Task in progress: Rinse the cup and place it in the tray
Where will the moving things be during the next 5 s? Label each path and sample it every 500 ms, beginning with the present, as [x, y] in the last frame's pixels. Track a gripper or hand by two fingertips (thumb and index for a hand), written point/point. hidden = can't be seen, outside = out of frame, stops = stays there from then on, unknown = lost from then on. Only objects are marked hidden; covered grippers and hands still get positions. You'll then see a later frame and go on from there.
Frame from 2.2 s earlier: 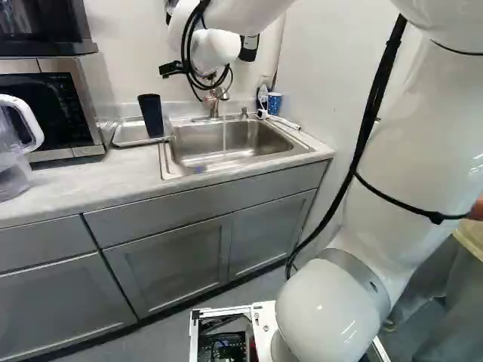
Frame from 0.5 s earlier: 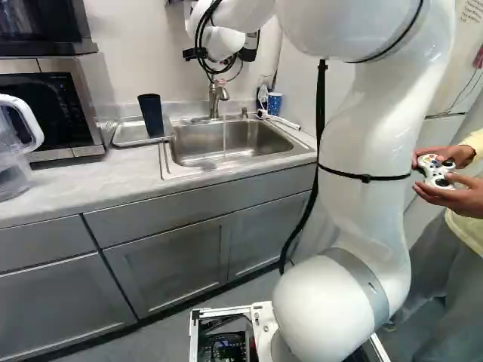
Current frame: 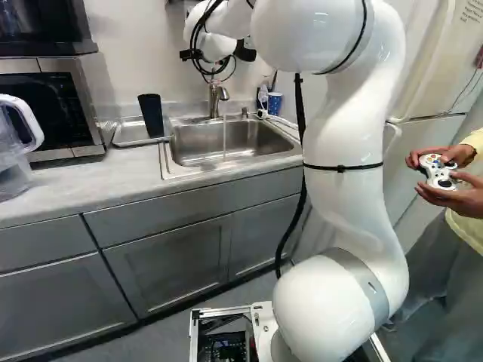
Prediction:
white game controller: [437, 171] [439, 171] [442, 170] [442, 170] [443, 170] [444, 169] stops
hand on the left: [442, 159]/[415, 166] [444, 158]/[416, 166] [447, 157]/[418, 166] [447, 157]/[418, 166] [444, 156]/[420, 165] [446, 155]/[421, 164] [450, 157]/[422, 164] stops
hand on the right: [451, 174]/[418, 183] [455, 171]/[420, 181] [460, 167]/[422, 180] [460, 168]/[422, 179] [457, 170]/[424, 179] [457, 170]/[426, 177] [458, 173]/[426, 177] [460, 172]/[426, 178] [465, 168]/[426, 177] stops

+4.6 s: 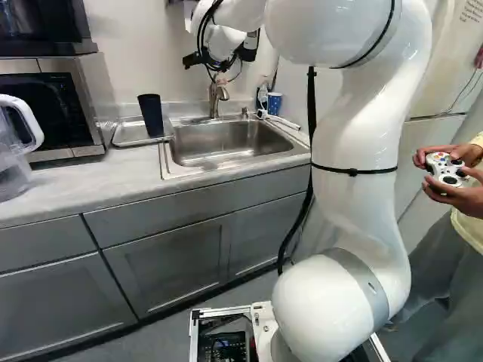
black gripper with orange tips: [186, 67]/[217, 68] [188, 63]/[219, 65] [183, 61]/[216, 63] [178, 62]/[212, 63] [176, 67]/[210, 69] [175, 79]/[209, 81] [173, 92]/[207, 94] [178, 100]/[211, 103] [190, 103]/[223, 108] [201, 105]/[234, 110] [205, 106]/[239, 110]
hand on the right: [462, 169]/[425, 177] [466, 171]/[425, 180] [467, 171]/[425, 183] [464, 172]/[431, 188] [463, 173]/[435, 191] [465, 175]/[438, 194] [466, 177]/[440, 197] [467, 178]/[442, 198] outside outside outside

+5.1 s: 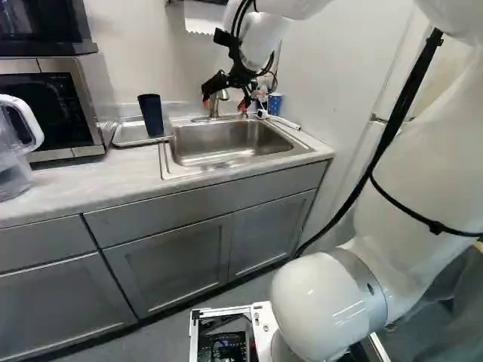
black gripper with orange tips: [205, 106]/[239, 110] [205, 106]/[239, 110] [205, 106]/[239, 110] [205, 106]/[239, 110] [205, 106]/[239, 110] [205, 106]/[239, 110] [205, 106]/[239, 110] [205, 106]/[239, 110] [206, 106]/[239, 111] [207, 108]/[240, 112] [212, 114]/[244, 118]

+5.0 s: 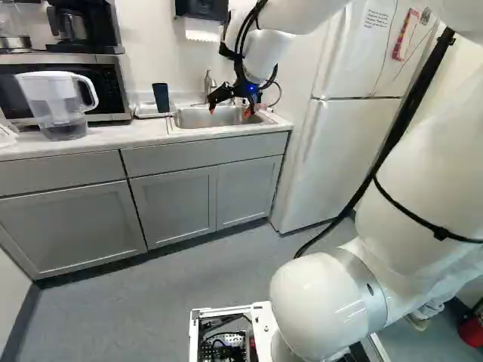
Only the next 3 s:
black gripper with orange tips: [212, 114]/[244, 118] [219, 122]/[253, 124] [228, 132]/[262, 132] [237, 144]/[272, 143] [241, 153]/[277, 151] [244, 161]/[281, 159] [248, 169]/[285, 166]

